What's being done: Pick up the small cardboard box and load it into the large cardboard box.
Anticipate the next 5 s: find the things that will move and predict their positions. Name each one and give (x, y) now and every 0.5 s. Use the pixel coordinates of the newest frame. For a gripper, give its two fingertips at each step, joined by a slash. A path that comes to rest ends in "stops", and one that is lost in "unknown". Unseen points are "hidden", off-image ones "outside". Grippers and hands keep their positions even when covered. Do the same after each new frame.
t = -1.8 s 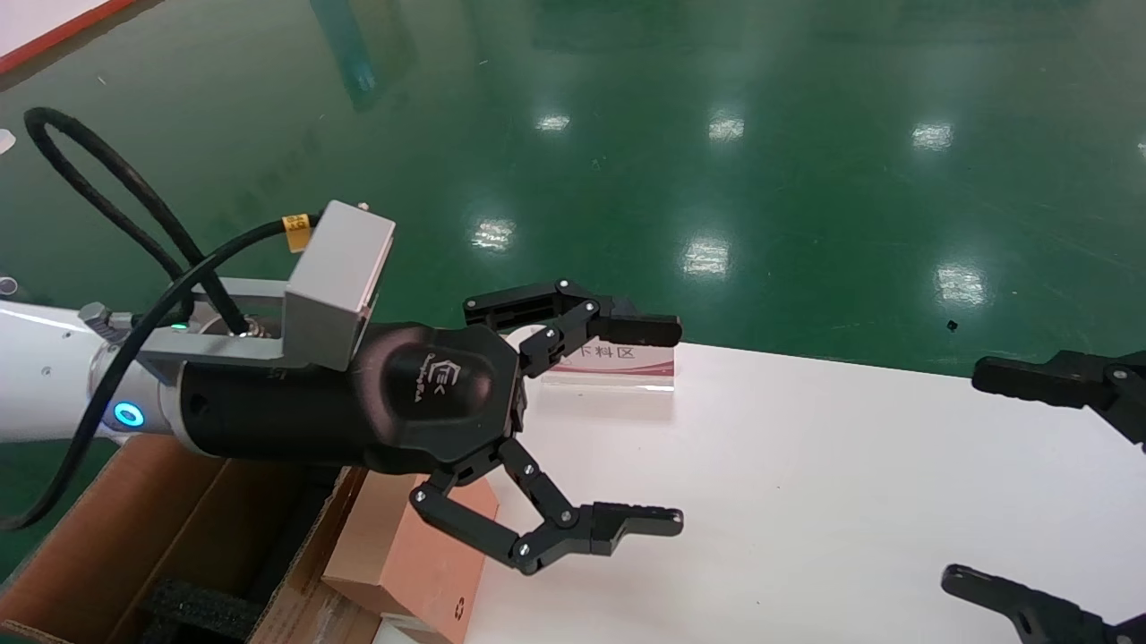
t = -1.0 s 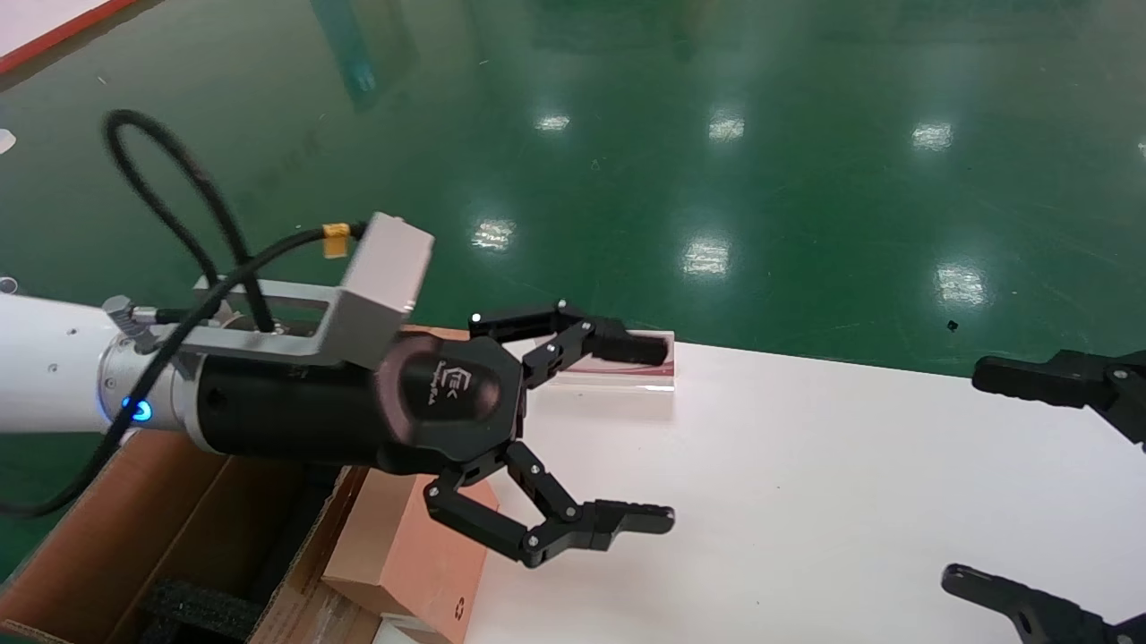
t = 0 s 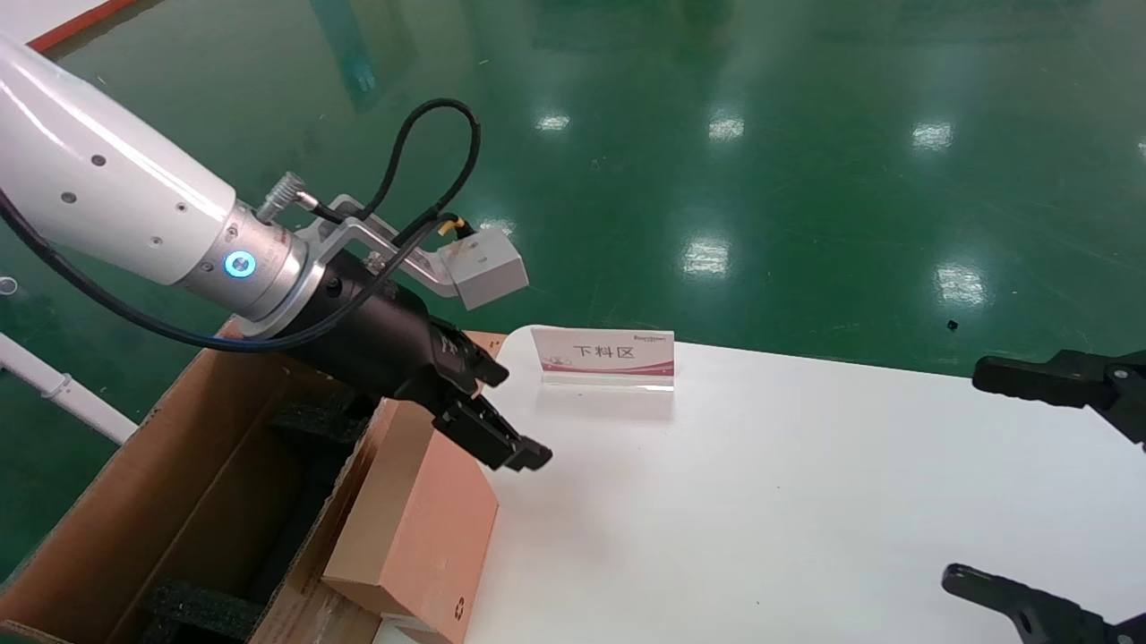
small cardboard box: (414, 524) (414, 524) (414, 524) (414, 524) (414, 524) (411, 523) (409, 523) (407, 522) (410, 461) (414, 385) (355, 254)
robot's left gripper: (547, 464)/(523, 392) (491, 485)/(461, 418) (426, 508)/(390, 442) (401, 530)/(361, 466) (415, 534)/(375, 474) (411, 535)/(371, 477) (410, 535)/(370, 478) (410, 534)/(373, 481) (406, 527)/(382, 492) (413, 435)/(398, 417) (355, 229)/(335, 212)
robot's right gripper: (955, 587)/(976, 371) (955, 587)/(976, 371) (955, 587)/(976, 371) (955, 587)/(976, 371) (955, 587)/(976, 371) (955, 587)/(976, 371) (956, 587)/(976, 370) (955, 586)/(976, 370) (945, 569)/(964, 378) (930, 540)/(947, 393) (942, 564)/(961, 380)

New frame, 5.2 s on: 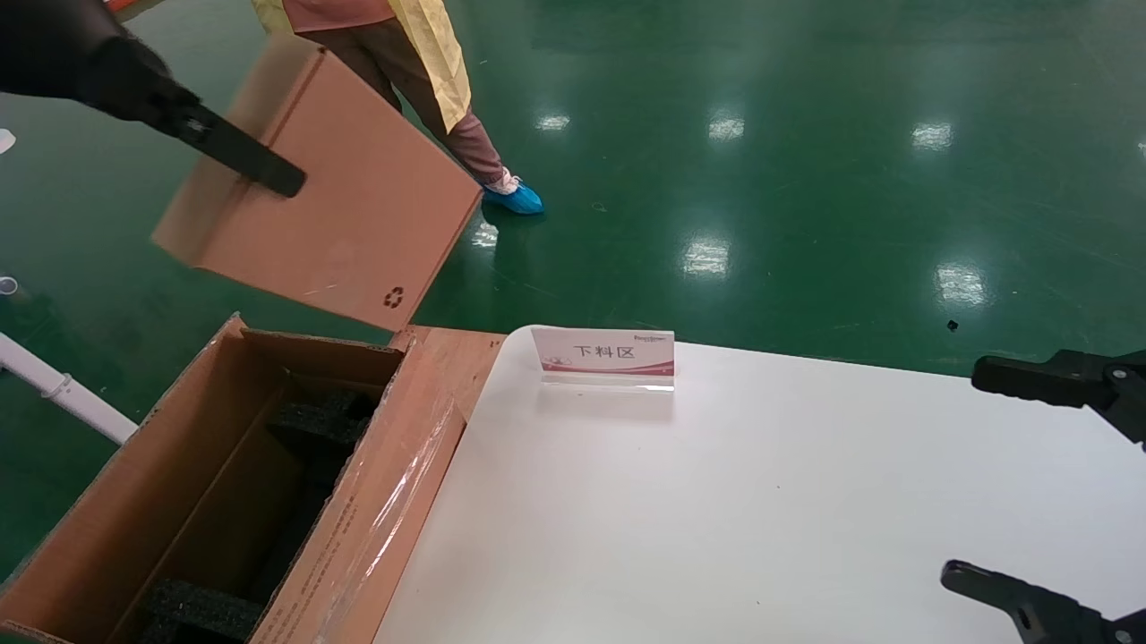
small cardboard box: (315, 188) (183, 293) (117, 438) (112, 454) (111, 470) (124, 484) (117, 492) (121, 484) (132, 474) (139, 469) (144, 467)
robot's left gripper: (305, 200)/(284, 183) (165, 250)/(142, 232) (92, 414)/(71, 398) (103, 432)/(83, 418) (107, 452)/(87, 439) (127, 468)/(107, 456) (118, 475)/(98, 463) (127, 465)/(107, 453) (140, 453)/(124, 442) (149, 449)/(134, 440) (157, 441)/(143, 432)

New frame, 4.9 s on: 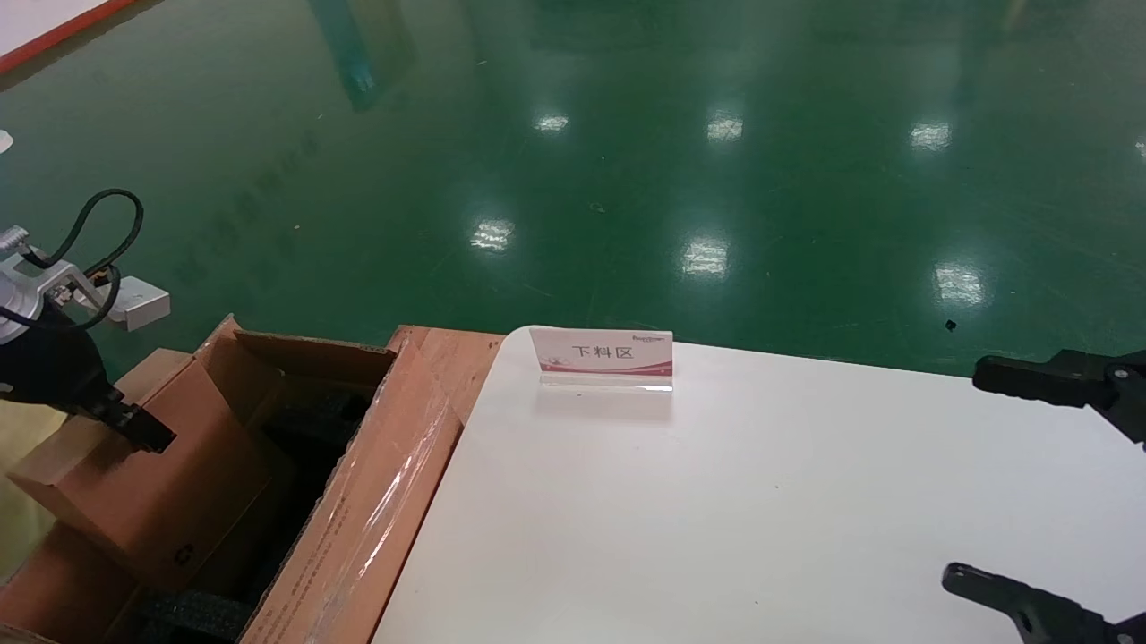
small cardboard box: (141, 471) (153, 453) (159, 466) (159, 486) (160, 495) (186, 503) (237, 522) (260, 544) stops
robot's left gripper: (156, 444)/(141, 435) (164, 427)/(149, 418) (163, 443)/(149, 435) (156, 470)/(142, 462) (157, 487)/(142, 479) (159, 489)/(134, 474) (169, 482)/(125, 454) (209, 381)/(165, 336) (256, 337)/(217, 283) (431, 392)/(411, 333) (586, 464)/(576, 386)

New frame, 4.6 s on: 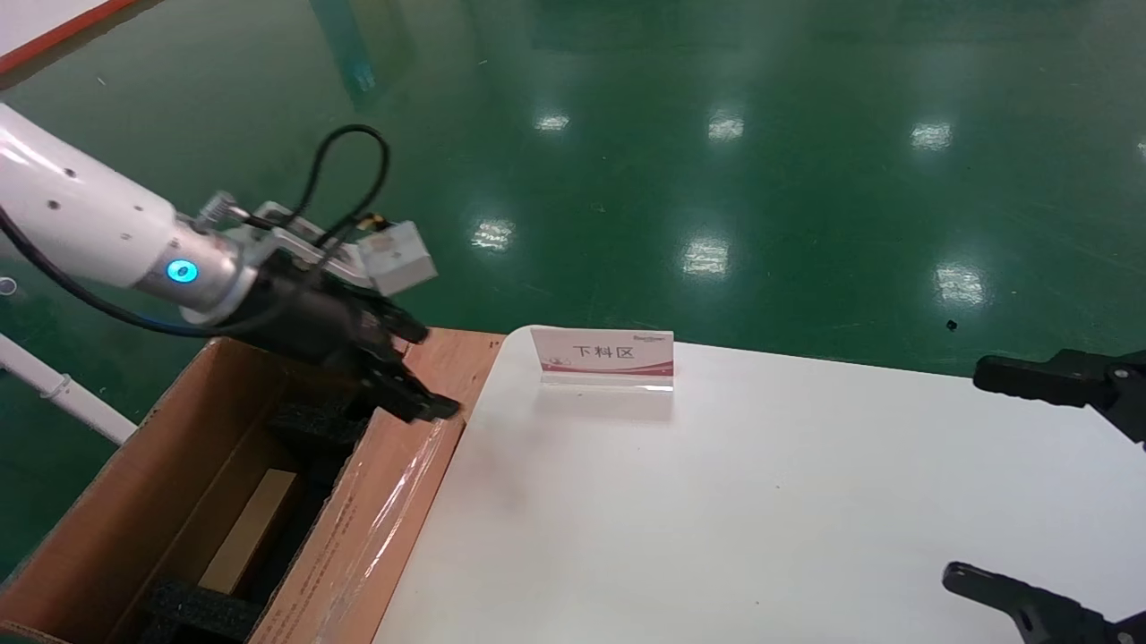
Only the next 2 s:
robot's left gripper: (465, 407)/(448, 345) (612, 477)/(603, 394) (697, 521)/(695, 399) (669, 525)/(673, 360) (666, 526)/(670, 359)

